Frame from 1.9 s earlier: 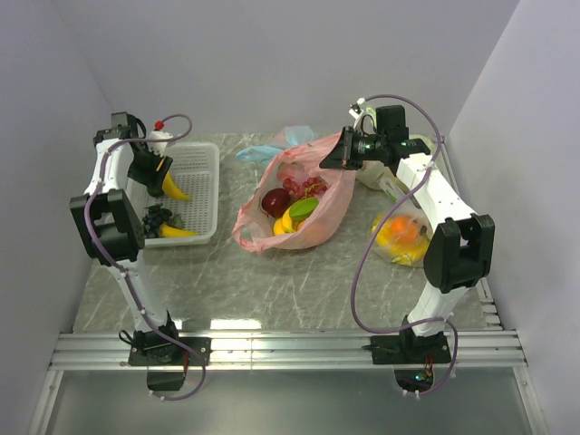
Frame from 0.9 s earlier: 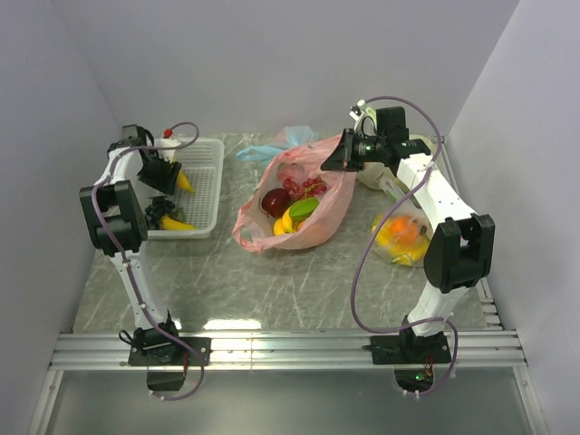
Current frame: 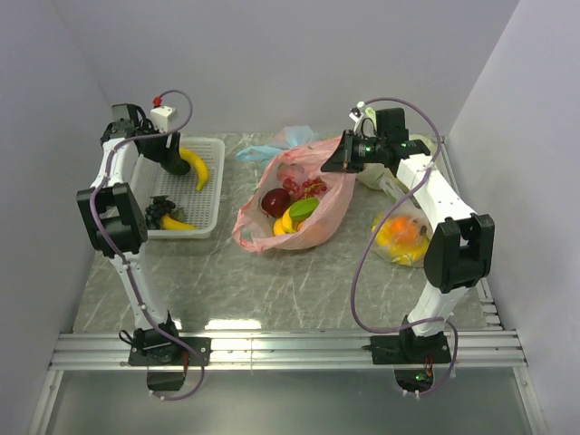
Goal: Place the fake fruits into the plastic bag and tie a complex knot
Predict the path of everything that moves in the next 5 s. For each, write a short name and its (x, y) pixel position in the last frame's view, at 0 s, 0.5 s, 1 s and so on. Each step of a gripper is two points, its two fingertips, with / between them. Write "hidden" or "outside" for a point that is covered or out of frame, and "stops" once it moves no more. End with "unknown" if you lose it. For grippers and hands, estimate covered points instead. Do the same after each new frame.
dark green avocado: (178, 166) (180, 166) (178, 170) (167, 179) (162, 184) (166, 186) (167, 184) (234, 130) (305, 165) (314, 189) hidden
yellow banana: (197, 166) (198, 165) (194, 167) (190, 168) (188, 168) stops
robot's left gripper: (163, 153)/(180, 160) (168, 166)/(184, 172) (161, 165)/(179, 172) (158, 168)/(177, 167) (154, 180)/(173, 176) (159, 185)/(178, 182) (161, 194)/(179, 192) (236, 136)/(248, 146) (308, 172)/(314, 184) (305, 166)/(321, 183) (220, 195)/(238, 206)
robot's right gripper: (322, 169)/(322, 169) (322, 171)/(322, 171) (323, 170)/(323, 170) (323, 167)/(323, 167) (323, 167)/(323, 167) (323, 167)/(323, 167) (323, 168)/(323, 168) (323, 168)/(323, 168) (331, 158)/(331, 158) stops

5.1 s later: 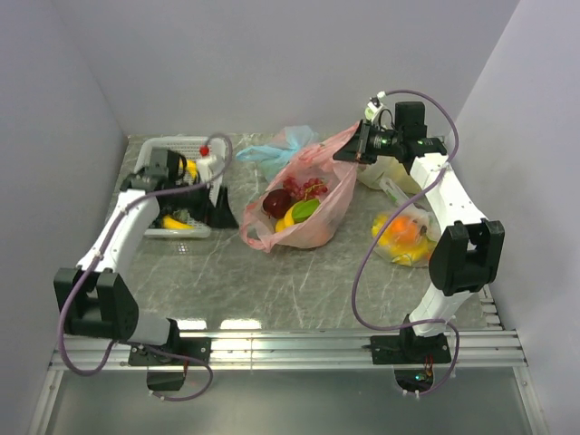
pink plastic bag: (304, 196) (302, 195) (293, 192) (291, 207) (292, 221) (293, 224) (294, 222) (301, 200) (303, 218) stops
dark red apple: (276, 202) (276, 198) (276, 189) (290, 210) hidden hidden hidden hidden hidden hidden hidden
yellow banana bunch: (289, 222) (289, 222) hidden hidden (282, 217) (282, 217) (282, 216) (288, 202) (295, 214) stops
robot's left gripper: (221, 216)/(238, 225) (239, 240)/(253, 243) (249, 195)/(249, 195) (242, 195)/(242, 195) (238, 193)/(238, 193) (236, 193)/(238, 195) (237, 179)/(238, 180) (233, 166)/(233, 166) (234, 178)/(234, 178) (234, 180)/(234, 180) (230, 161)/(230, 161)
robot's right gripper: (334, 157)/(334, 157) (334, 161)/(334, 161) (343, 171)/(343, 171) (355, 195)/(355, 195) (356, 181)/(371, 177) (345, 157)/(361, 159) (341, 151)/(341, 151) (369, 157)/(369, 157) (363, 176)/(364, 176) (353, 168)/(359, 171) (361, 147)/(361, 147)

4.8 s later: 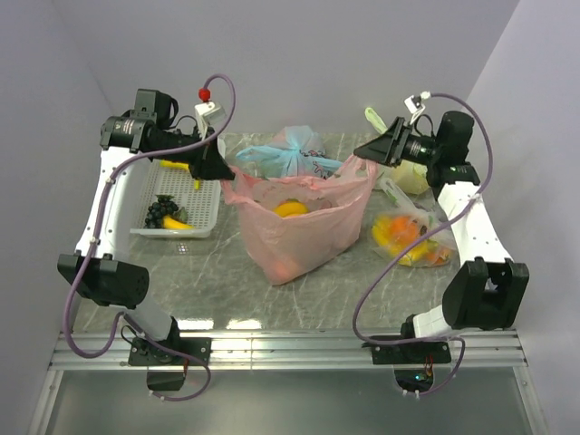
pink plastic bag: (300, 220) (305, 212) (313, 211) (313, 211) (301, 204) (290, 203) (293, 210) stops
yellow banana bunch: (291, 215) (294, 214) (303, 210) (303, 211) hidden hidden hidden (292, 209) stops
robot's left gripper: (234, 175)/(234, 175) (229, 161)/(230, 162) (230, 200)/(240, 205) (255, 168)/(260, 176) (266, 139)/(266, 141) (234, 140)/(234, 140) (204, 107)/(218, 126) (314, 147)/(322, 173) (348, 156)/(347, 176) (361, 165)/(362, 174) (357, 168)/(357, 168)
robot's right gripper: (354, 151)/(357, 153) (362, 160)/(362, 160) (358, 163)/(358, 163) (360, 163)/(360, 163) (362, 155)/(362, 155) (360, 156)/(360, 156) (349, 157)/(349, 157) (351, 160)/(351, 160) (344, 157)/(344, 157) (337, 146)/(337, 146) (354, 161)/(369, 150)

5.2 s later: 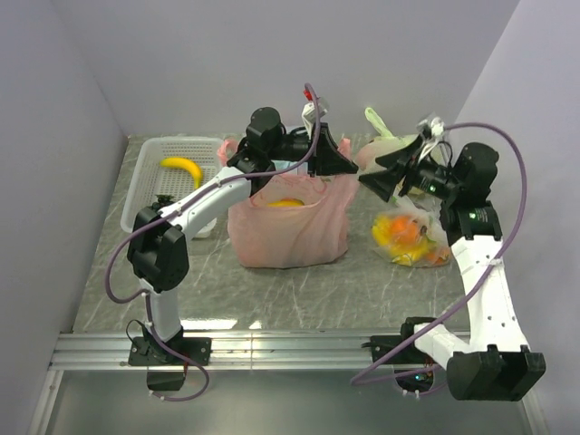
pink plastic bag: (290, 213) (290, 213) (289, 213) (290, 213) (293, 212) (296, 212) (300, 219) (298, 231) (297, 235) (297, 230) (296, 229)
robot's left gripper: (357, 170)/(357, 170) (360, 172)/(360, 172) (331, 148)/(334, 167) (311, 175)/(310, 211) (322, 171)/(327, 205) (309, 186)/(309, 194) (300, 227)/(300, 227) (298, 242)/(298, 242) (299, 247)/(300, 249) (293, 174)/(301, 201) (237, 142)/(258, 155)
robot's right gripper: (359, 176)/(374, 160) (335, 193)/(343, 172) (328, 195)/(328, 195) (331, 191)/(331, 191) (333, 190)/(333, 190) (334, 191)/(334, 191) (330, 198)/(330, 198) (326, 218)/(326, 218) (325, 221)/(325, 221) (329, 215)/(329, 215) (325, 214)/(325, 214)

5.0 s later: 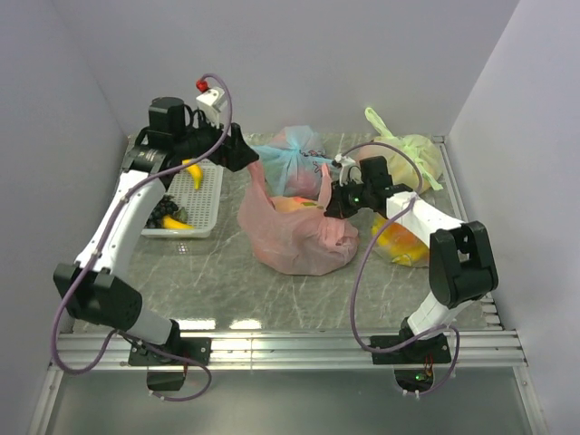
robot's left gripper: (237, 142)/(258, 155) (260, 169)/(260, 169) (260, 174)/(260, 174) (259, 174)/(259, 174) (260, 171)/(260, 171) (251, 170)/(254, 171) (213, 186)/(228, 194) (240, 214)/(248, 222) (255, 209)/(260, 213) (262, 208)/(262, 208) (261, 210)/(261, 210)
robot's right gripper: (325, 214)/(325, 214) (322, 216)/(327, 212) (314, 169)/(330, 151) (254, 186)/(265, 171) (242, 208)/(251, 196) (253, 221)/(253, 221) (256, 232)/(256, 232) (256, 227)/(256, 227) (256, 226)/(256, 226) (264, 223)/(268, 219) (330, 182)/(342, 177)

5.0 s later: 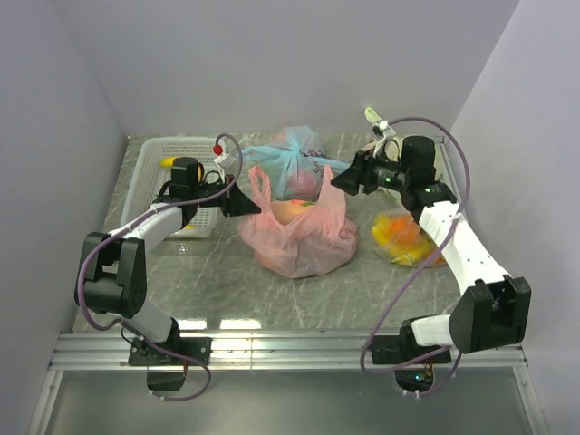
robot's left gripper: (261, 210)/(261, 210) (261, 207)/(261, 207) (276, 207)/(276, 207) (279, 217)/(279, 217) (279, 217)/(279, 217) (290, 216)/(290, 216) (291, 209)/(291, 209) (284, 214)/(284, 214) (277, 221)/(277, 221) stops
robot's right gripper: (330, 182)/(342, 177) (333, 205)/(344, 205) (313, 207)/(313, 207) (311, 209)/(322, 199) (315, 208)/(327, 205) (300, 211)/(300, 211) (305, 230)/(305, 223) (315, 223)/(315, 223) (316, 213)/(316, 213) (312, 202)/(337, 206) (298, 210)/(326, 216)

